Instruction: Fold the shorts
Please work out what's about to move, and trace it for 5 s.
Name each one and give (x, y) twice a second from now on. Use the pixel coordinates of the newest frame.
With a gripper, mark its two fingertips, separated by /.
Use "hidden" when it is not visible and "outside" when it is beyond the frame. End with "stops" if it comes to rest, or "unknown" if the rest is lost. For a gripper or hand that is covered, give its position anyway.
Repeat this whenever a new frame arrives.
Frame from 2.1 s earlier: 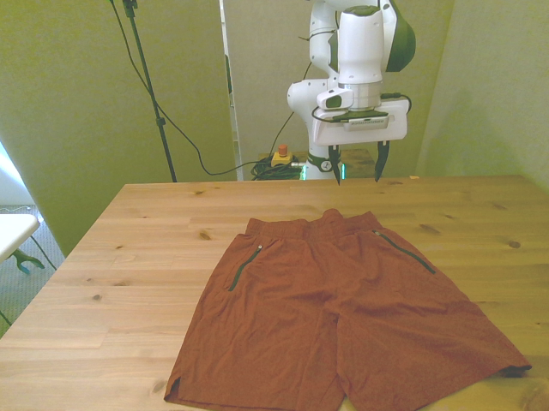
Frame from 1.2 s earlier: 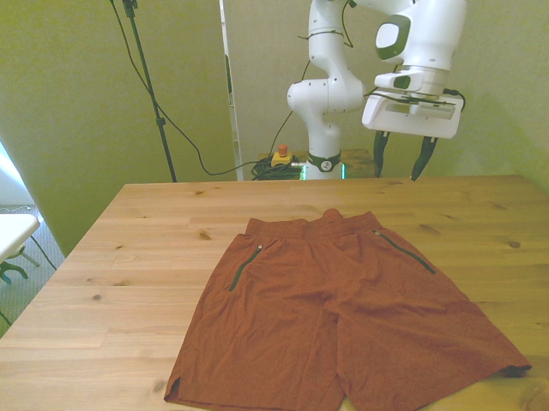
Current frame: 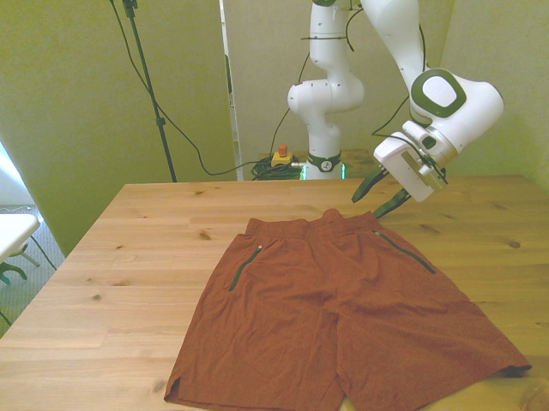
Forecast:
rust orange shorts: (331, 324) (331, 324) (331, 324) (331, 324) (331, 323) (329, 320) (326, 316) (316, 315) (305, 318) stops
gripper: (357, 199)/(375, 214) (352, 205)/(370, 219) (357, 211)/(370, 222) (365, 219)/(372, 224) (371, 221)/(372, 221) (367, 200)/(367, 200) (348, 173)/(348, 173) (301, 186)/(301, 186) (279, 221)/(279, 221) (267, 224)/(273, 226) (241, 214)/(259, 222)

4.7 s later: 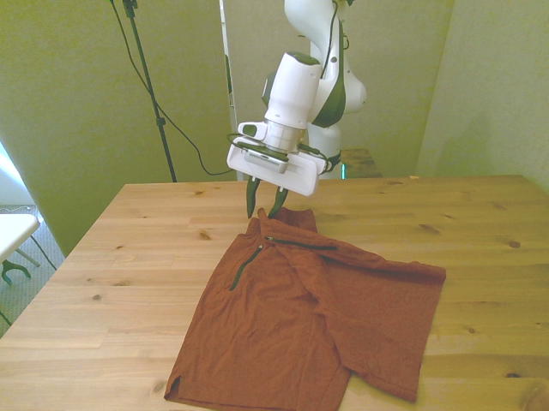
rust orange shorts: (303, 318) (303, 316) (303, 315) (303, 314) (303, 314) (303, 314) (303, 314) (302, 315) (301, 316) (300, 316) (289, 318)
gripper: (255, 217)/(266, 222) (239, 214)/(262, 224) (252, 182)/(286, 197) (371, 211)/(392, 225) (406, 245)/(422, 251) (400, 251)/(417, 257) (391, 262)/(410, 268) (392, 272)/(406, 276) (394, 279)/(401, 280) (395, 278)/(395, 278) (370, 269)/(370, 269)

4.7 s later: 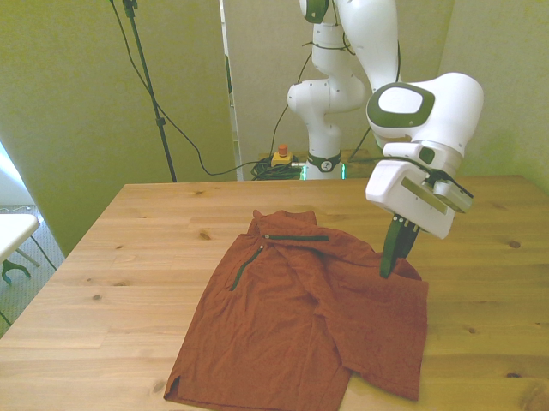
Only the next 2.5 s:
rust orange shorts: (299, 316) (282, 320) (265, 324) (251, 327) (249, 328) (246, 329)
gripper: (388, 274)/(388, 274) (346, 267)/(346, 267) (265, 263)/(265, 263) (174, 273)/(174, 273) (155, 257)/(172, 267) (263, 221)/(300, 227)

